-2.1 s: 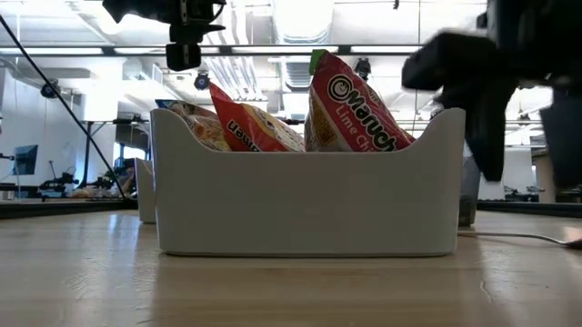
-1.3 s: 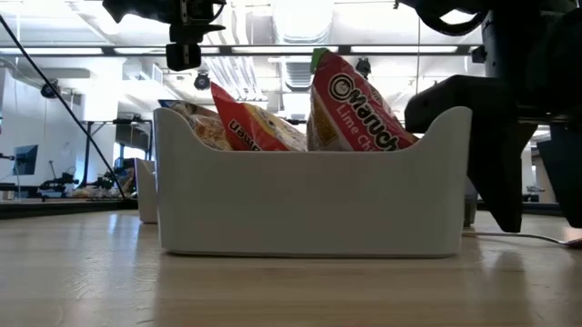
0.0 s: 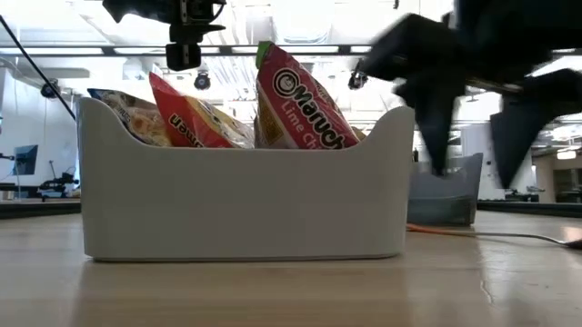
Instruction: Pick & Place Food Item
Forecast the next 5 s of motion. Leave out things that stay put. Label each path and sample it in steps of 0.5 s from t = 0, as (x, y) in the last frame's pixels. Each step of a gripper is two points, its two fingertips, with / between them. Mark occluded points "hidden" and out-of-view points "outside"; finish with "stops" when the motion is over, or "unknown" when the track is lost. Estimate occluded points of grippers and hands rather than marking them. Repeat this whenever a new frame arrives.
white bin of ramen packets: (245, 186) (245, 186) (245, 186) (245, 186) (189, 187) (147, 187) stops
metal spoon with orange handle: (509, 236) (509, 236) (509, 236) (517, 236) (510, 222) (462, 176) (388, 116) (371, 101) (372, 94) (383, 99) (391, 111)
robot's right gripper: (497, 189)/(434, 176) (560, 235)/(501, 230) (568, 243)/(516, 239) (551, 269)/(548, 269) (503, 245)/(500, 245) (467, 202)/(465, 202) (388, 130)/(387, 130) (350, 108)/(350, 108) (341, 90)/(341, 91) (351, 95)/(351, 95) (360, 113)/(360, 113)

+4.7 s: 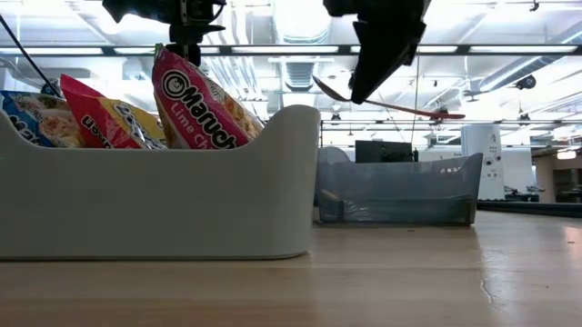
metal spoon with orange handle: (387, 103) (394, 117) (404, 146) (402, 177) (399, 192) (398, 197) (397, 201) stops
robot's right gripper: (356, 102)/(356, 102) (362, 119)/(362, 119) (373, 146)/(373, 147) (370, 176)/(370, 176) (361, 197)/(361, 197) (360, 193)/(360, 193) (364, 192)/(362, 194) (361, 176)/(357, 187) (371, 92)/(366, 109) (388, 83)/(388, 84) outside

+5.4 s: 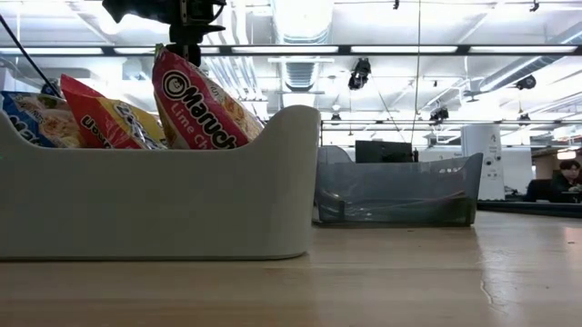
robot's left gripper: (222, 28)/(222, 5) (225, 33)/(224, 11) outside (156, 24)/(142, 5) (154, 87)/(142, 72) (150, 117)/(138, 105) (148, 96)/(134, 83) stops
robot's right gripper: outside outside outside outside (451, 8)/(450, 10) (449, 25)/(448, 27) (462, 26)/(461, 28) stops

